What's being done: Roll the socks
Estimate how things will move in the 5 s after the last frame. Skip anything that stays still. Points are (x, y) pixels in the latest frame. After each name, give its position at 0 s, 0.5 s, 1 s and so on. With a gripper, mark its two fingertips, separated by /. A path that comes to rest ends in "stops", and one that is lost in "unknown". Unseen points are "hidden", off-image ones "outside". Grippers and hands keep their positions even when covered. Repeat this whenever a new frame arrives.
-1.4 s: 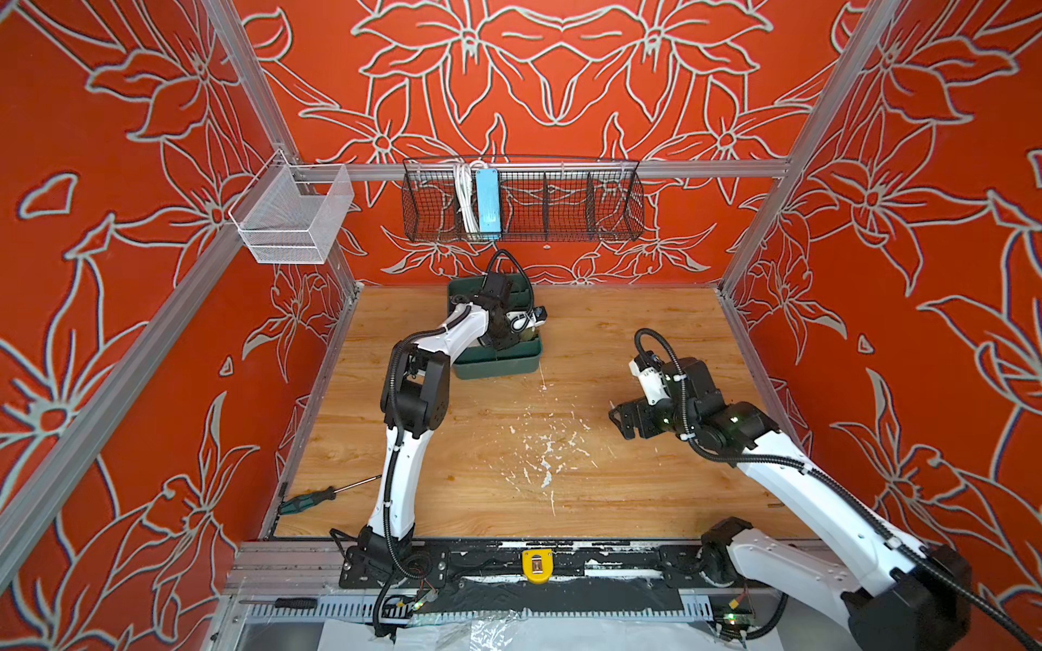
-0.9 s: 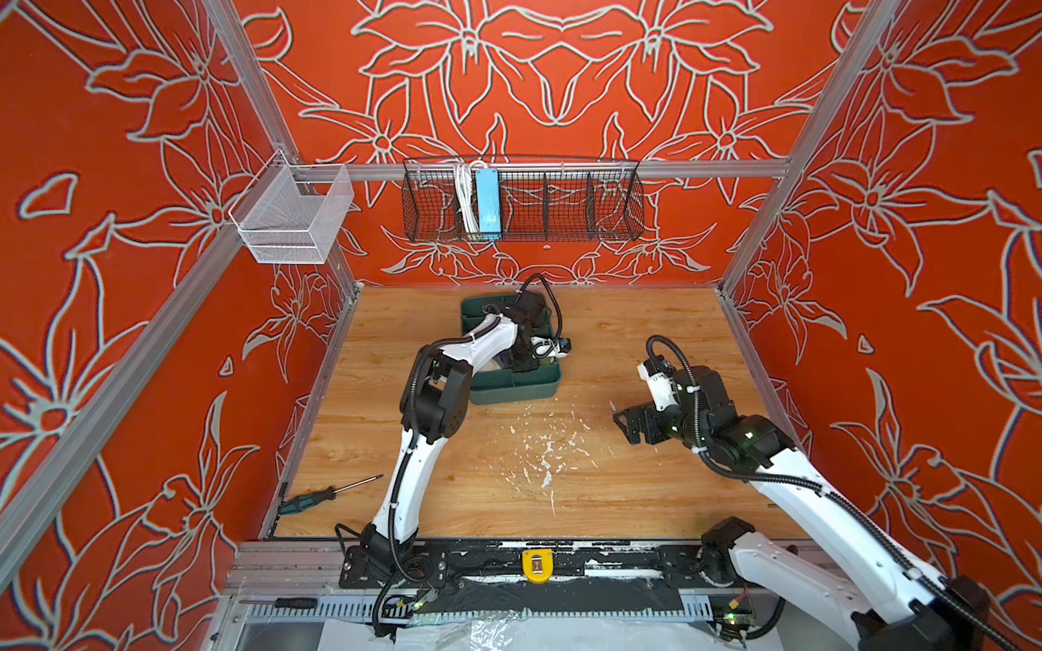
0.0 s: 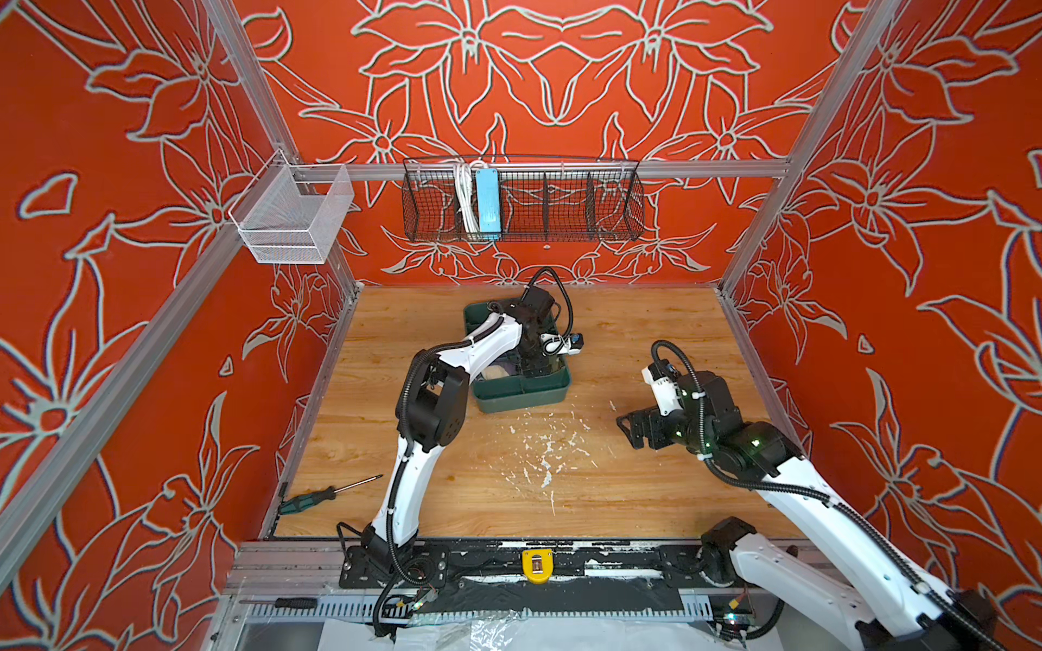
green compartment tray: (516, 355) (517, 362) (518, 363) (518, 363) (516, 362) (522, 361) (536, 363) (552, 365) stops
yellow rolled sock: hidden hidden (537, 374) (537, 374) (536, 373) (541, 374) (556, 376) (571, 379) stops
beige rolled sock: (495, 371) (495, 382) (495, 384) (495, 384) (494, 381) (499, 380) (513, 380) (527, 381) stops
left gripper: (531, 374)/(542, 371) (528, 378)/(541, 375) (512, 340)/(518, 326) (447, 379)/(440, 356) (434, 397)/(424, 371) (440, 400)/(432, 373) (447, 398)/(441, 370) (446, 395)/(442, 366) (444, 407)/(441, 379) (450, 417)/(448, 389) (448, 413)/(446, 386)
right gripper: (633, 446)/(617, 420) (633, 446)/(617, 420) (622, 425)/(611, 402) (577, 370)/(579, 354) (557, 359)/(560, 345) (562, 363)/(566, 354) (577, 368)/(584, 363) (608, 358)/(611, 343) (656, 390)/(659, 367) (662, 412)/(665, 389) (656, 404)/(659, 381)

